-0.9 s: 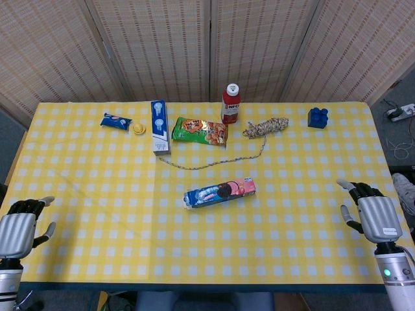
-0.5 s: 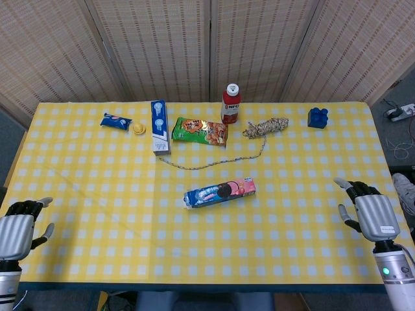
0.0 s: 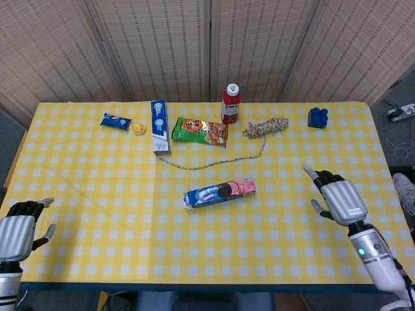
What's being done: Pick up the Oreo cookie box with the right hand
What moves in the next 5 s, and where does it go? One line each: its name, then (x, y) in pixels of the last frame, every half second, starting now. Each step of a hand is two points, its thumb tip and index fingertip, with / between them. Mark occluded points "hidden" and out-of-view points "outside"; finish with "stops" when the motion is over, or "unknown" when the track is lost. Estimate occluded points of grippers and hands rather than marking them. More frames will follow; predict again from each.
blue and pink Oreo box: (219, 193) (219, 193) (219, 193) (219, 193) (217, 192) (222, 186) (234, 183) (241, 177) (239, 165) (239, 153) (233, 181)
small blue cookie packet: hidden hidden hidden hidden hidden hidden hidden hidden (225, 181) (226, 170) (226, 170)
left robot hand: (54, 225)/(54, 200) (51, 227)/(51, 203) (50, 228)/(49, 205) (49, 229)/(48, 206) (49, 229)/(48, 207) (49, 228)/(48, 206) (52, 228)/(52, 206) stops
right robot hand: (313, 201)/(303, 165) (271, 200)/(251, 168) (253, 197)/(231, 169) (247, 197)/(227, 172) (247, 192)/(233, 172) (255, 183)/(243, 165) (260, 176)/(249, 160) (257, 170)/(247, 155) (259, 160)/(249, 146) (270, 151)/(260, 134) (265, 179)/(249, 154)

